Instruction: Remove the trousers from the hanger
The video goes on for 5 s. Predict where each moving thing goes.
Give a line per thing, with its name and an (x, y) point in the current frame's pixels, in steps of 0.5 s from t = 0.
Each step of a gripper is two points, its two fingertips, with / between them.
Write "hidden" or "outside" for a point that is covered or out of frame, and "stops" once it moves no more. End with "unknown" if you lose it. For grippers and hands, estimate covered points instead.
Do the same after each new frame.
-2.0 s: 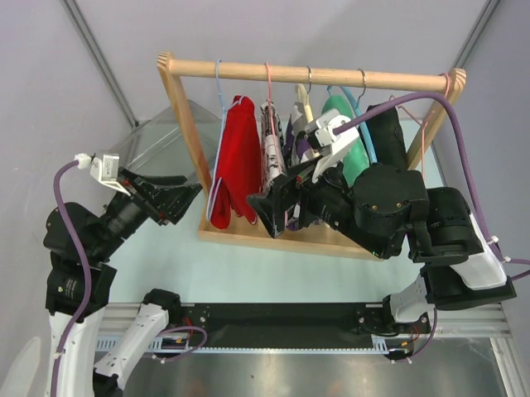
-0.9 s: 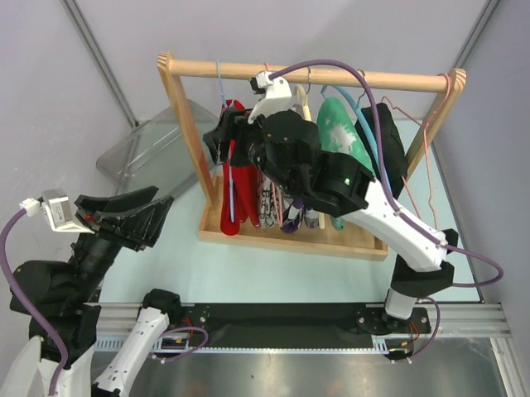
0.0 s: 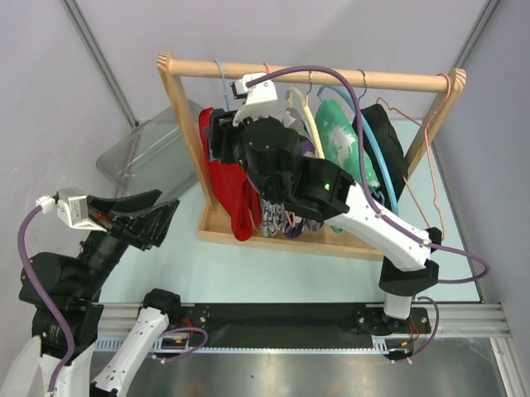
red trousers: (229, 172) (231, 168) (224, 164) (219, 162) (204, 150) (205, 160) (217, 181) (231, 188) (230, 192) (226, 186) (223, 183)
light blue wire hanger: (238, 147) (240, 146) (233, 147) (224, 147) (203, 147) (211, 167) (227, 197) (223, 202) (210, 197) (206, 192) (205, 191)
robot's left gripper: (161, 189)/(177, 197) (164, 190)/(180, 197) (174, 195)/(187, 203) (182, 197)/(192, 206) (194, 201)/(201, 212) (188, 206)/(195, 220) (216, 218)/(219, 235) (202, 217)/(211, 230) (188, 212)/(202, 228) (186, 226)/(200, 247) (195, 217)/(207, 229)
robot's right gripper: (207, 128)/(231, 123) (227, 118)/(243, 116) (219, 121)/(219, 121) (212, 120)/(212, 120) (188, 115)/(188, 115) (192, 136)/(192, 136) (221, 167)/(221, 167) (219, 168)/(219, 168) (207, 165)/(207, 165) (201, 159)/(201, 159) (199, 158)/(199, 158)

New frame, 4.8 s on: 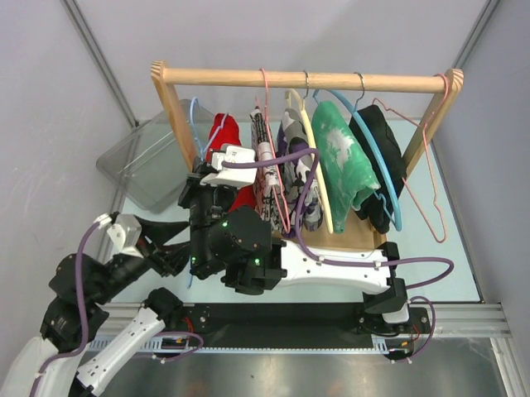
red trousers: (224, 184) (221, 181) (224, 179) (228, 176) (222, 181) (201, 208) (190, 220) (172, 228) (162, 228) (167, 210) (153, 167)
light blue wire hanger: (205, 192) (205, 190) (207, 189) (209, 189) (210, 196) (213, 223) (227, 240) (249, 255) (264, 268) (273, 269) (276, 266)
robot's left gripper: (190, 223)/(203, 238) (193, 211)/(204, 220) (190, 199)/(206, 211) (200, 194)/(216, 208) (210, 195)/(210, 195) (185, 194)/(185, 194) (171, 194)/(171, 194) (144, 192)/(144, 192) (138, 187)/(138, 187) (153, 168)/(153, 168) (117, 130)/(117, 130)
robot's right gripper: (199, 157)/(199, 157) (200, 157)/(200, 157) (202, 155)/(202, 155) (202, 155)/(202, 155) (206, 162)/(206, 162) (208, 194)/(208, 194) (225, 219)/(225, 219) (244, 237)/(244, 237) (263, 241)/(263, 241) (273, 243)/(273, 243) (274, 240)/(274, 240)

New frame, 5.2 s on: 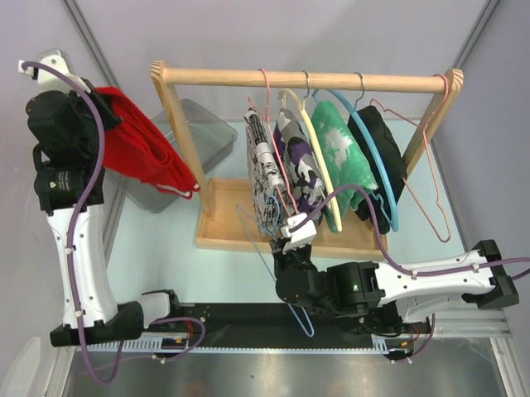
red trousers: (145, 145) (158, 155) (161, 152) (173, 149) stops
light blue wire hanger: (276, 265) (268, 261) (259, 260) (290, 277) (286, 288) (280, 286) (294, 261) (315, 225) (281, 175) (267, 156) (271, 143)
black-and-white newsprint trousers: (265, 174) (259, 176) (222, 185) (249, 172) (237, 167) (240, 162) (242, 163) (245, 166) (222, 182) (228, 168) (232, 171)
pink wire hanger: (276, 154) (262, 153) (234, 146) (248, 146) (227, 146) (214, 140) (221, 135) (224, 143) (204, 146) (208, 146) (213, 149)
robot's left gripper: (106, 96)/(106, 96) (132, 118)/(132, 118) (142, 145)/(156, 137) (134, 146)/(150, 141) (193, 147)/(202, 149) (209, 125)/(210, 125) (216, 113)/(221, 113) (224, 111)/(224, 111) (203, 119)/(210, 119) (180, 131)/(197, 133) (164, 153)/(180, 158)
robot's right gripper: (273, 239)/(273, 239) (264, 233)/(264, 233) (259, 232)/(259, 232) (285, 254)/(285, 254) (276, 274)/(276, 274) (269, 268)/(269, 268) (290, 235)/(290, 235) (315, 197)/(315, 197) (279, 147)/(279, 147) (257, 122)/(257, 122) (265, 115)/(265, 115)

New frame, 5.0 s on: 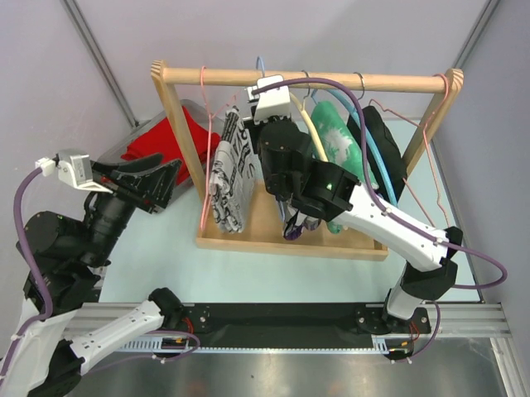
light blue wire hanger: (272, 142) (266, 148) (261, 147) (271, 147) (267, 147) (265, 147) (262, 147) (253, 147) (259, 147) (259, 147) (264, 147)
black-and-white newsprint trousers: (232, 171) (227, 175) (236, 164) (223, 178) (234, 161) (228, 176) (224, 167) (218, 160) (215, 158) (213, 162) (218, 167)
pink wire hanger: (214, 149) (211, 147) (217, 145) (209, 150) (217, 145) (208, 150) (203, 146) (200, 144) (197, 143) (198, 145) (214, 145)
robot's left gripper: (164, 153)/(180, 158) (171, 158)/(188, 163) (174, 160)/(192, 166) (172, 168)/(190, 175) (155, 179)/(175, 187) (152, 184)/(172, 192) (150, 188)/(170, 197) (151, 191)/(171, 200) (151, 193)/(172, 203) (155, 194)/(174, 205) (170, 196)/(189, 209)
robot's right gripper: (265, 115)/(265, 115) (267, 129)/(271, 128) (256, 157)/(280, 151) (227, 157)/(255, 148) (198, 145)/(222, 140) (198, 138)/(209, 137) (197, 127)/(203, 127) (192, 124)/(198, 124) (192, 123)/(192, 123) (190, 124)/(190, 124) (201, 114)/(201, 114)

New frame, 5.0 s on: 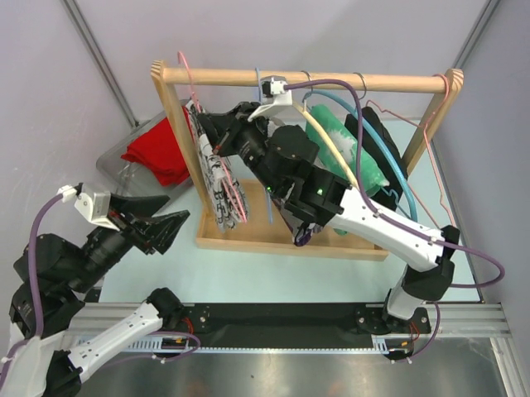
black-and-white newsprint trousers: (218, 167) (235, 184) (239, 189) (239, 182) (234, 176) (229, 178) (227, 181) (227, 180) (225, 193) (225, 214) (201, 208)
pink wire hanger: (214, 145) (237, 163) (242, 172) (225, 168) (216, 162) (212, 162) (211, 164) (223, 168) (246, 166) (244, 192) (251, 211)
robot's left gripper: (170, 196)/(189, 209) (202, 200)/(214, 219) (219, 196)/(231, 209) (209, 189)/(226, 205) (205, 189)/(219, 199) (200, 186)/(220, 199) (202, 184)/(224, 198) (215, 185)/(215, 185) (220, 194)/(220, 194) (206, 197)/(206, 197) (177, 182)/(177, 182)
robot's right gripper: (201, 114)/(201, 114) (226, 133)/(226, 133) (234, 140)/(234, 140) (219, 135)/(219, 135) (214, 126)/(214, 126) (208, 131)/(208, 131) (204, 134)/(204, 134) (225, 134)/(225, 134) (253, 131)/(253, 131) (242, 163)/(242, 163) (245, 193)/(245, 193)

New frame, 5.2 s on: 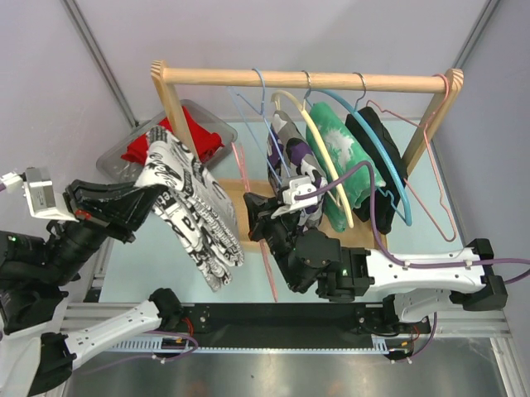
black-and-white newsprint trousers: (192, 205) (204, 219) (183, 219) (165, 186) (165, 164) (165, 161) (160, 160) stops
pink wire hanger: (254, 217) (267, 215) (271, 212) (264, 211) (257, 204) (245, 184) (230, 164) (209, 153) (213, 144) (214, 143) (211, 146)
robot's left gripper: (165, 178)/(165, 178) (188, 196)/(188, 196) (163, 194)/(163, 194) (137, 145)/(137, 145) (146, 127)/(146, 127) (131, 113)/(151, 102) (163, 159)/(183, 151) (181, 182)/(199, 183) (176, 184)/(199, 197) (180, 190)/(200, 202) (185, 185)/(202, 200)
robot's right gripper: (248, 194)/(248, 194) (259, 189)/(259, 189) (262, 186)/(262, 186) (254, 189)/(254, 189) (247, 180)/(247, 180) (234, 171)/(234, 171) (225, 134)/(225, 134) (205, 123)/(205, 123) (210, 121)/(210, 121) (216, 113)/(216, 113) (197, 140)/(215, 136)

